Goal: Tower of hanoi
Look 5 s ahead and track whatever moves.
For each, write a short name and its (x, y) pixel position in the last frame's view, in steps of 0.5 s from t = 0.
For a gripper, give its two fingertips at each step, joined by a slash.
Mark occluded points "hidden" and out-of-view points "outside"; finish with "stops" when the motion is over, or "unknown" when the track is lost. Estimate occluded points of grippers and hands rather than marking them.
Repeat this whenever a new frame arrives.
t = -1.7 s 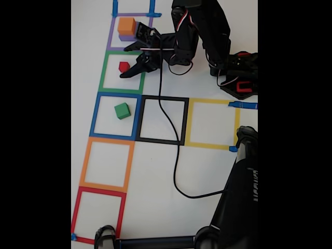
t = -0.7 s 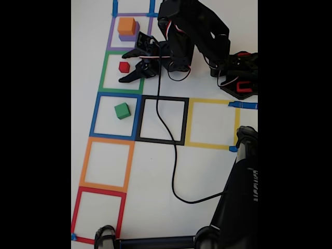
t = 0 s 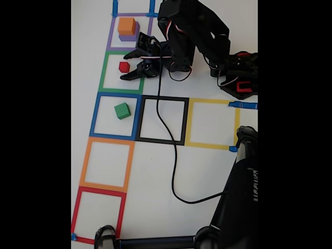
small red cube: (124, 67) (124, 67) (124, 66) (119, 62) (107, 55) (114, 53) (123, 60) (124, 90) (123, 100) (120, 105) (120, 107)
black robot gripper: (125, 58)/(121, 78) (125, 59)/(121, 75) (125, 60)/(122, 71) (119, 56)/(116, 67) (107, 48)/(104, 60) (112, 44)/(113, 58) (120, 52)/(123, 67) (122, 83)/(124, 96) (121, 93)/(124, 105) (118, 98)/(121, 110) (116, 99)/(119, 113)

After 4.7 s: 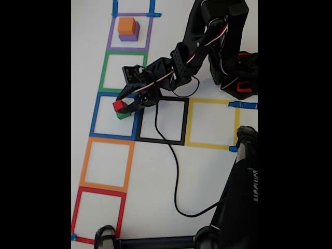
black robot gripper: (117, 99)/(119, 111) (116, 99)/(120, 114) (115, 99)/(120, 117) (117, 86)/(121, 103) (124, 53)/(124, 62) outside outside outside (136, 0)/(123, 17) (135, 4)/(122, 25) (133, 7)/(120, 33)

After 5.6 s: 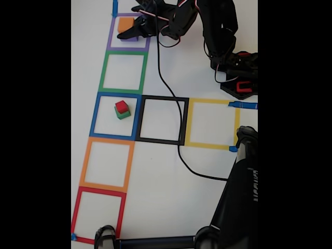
orange cube: (127, 26) (127, 26) (127, 26) (127, 26) (127, 26) (123, 24) (118, 22) (113, 18) (107, 11) (117, 22) (125, 52)
black robot gripper: (132, 9)/(118, 36) (131, 12)/(117, 40) (131, 14)/(118, 42) (130, 16)/(118, 40) (130, 17)/(120, 36) (128, 15)/(118, 32) (123, 12)/(114, 29) (117, 8)/(110, 26) (110, 2)/(105, 20) (120, 12)/(117, 31) (126, 41)/(124, 61)

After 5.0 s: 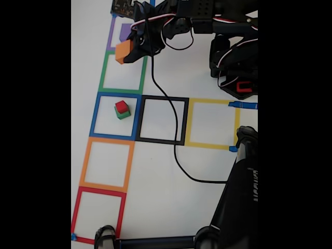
orange cube: (125, 52) (119, 64) (123, 66) (126, 68) stops
black robot gripper: (126, 41)/(124, 61) (121, 53)/(118, 73) (125, 56)/(122, 75) (128, 57)/(125, 76) (128, 59)/(125, 79) (121, 53)/(118, 76) (123, 50)/(122, 59) (129, 44)/(129, 51) (138, 46)/(139, 54) (140, 60)/(142, 75) (129, 77)/(136, 105)

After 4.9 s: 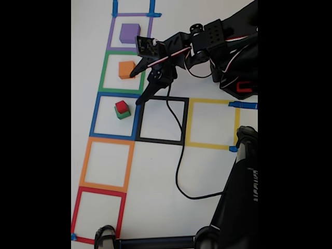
small red cube: (122, 107) (122, 107) (122, 107) (122, 107) (122, 107) (122, 107) (122, 107) (122, 106) (116, 104) (108, 86) (110, 49)
black robot gripper: (131, 76)/(137, 104) (123, 80)/(130, 108) (123, 86)/(132, 114) (115, 93)/(123, 120) (118, 98)/(127, 125) (117, 100)/(125, 123) (117, 101)/(122, 118) (117, 101)/(120, 112) (111, 99)/(114, 110) (104, 81)/(106, 94) (107, 42)/(108, 57)

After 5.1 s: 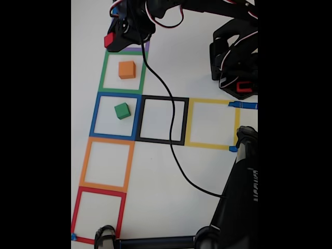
small red cube: (110, 41) hidden (142, 2) (132, 14) (130, 21) (130, 24) (130, 26) (131, 28) stops
black robot gripper: (108, 34)/(108, 49) (138, 0)/(136, 2) (142, 0)/(137, 6) (133, 8)/(127, 19) (131, 15)/(125, 25) (132, 18)/(125, 29) (131, 20)/(125, 31) (127, 18)/(120, 32) (129, 15)/(124, 25) (136, 16)/(135, 24) (146, 22)/(146, 30)

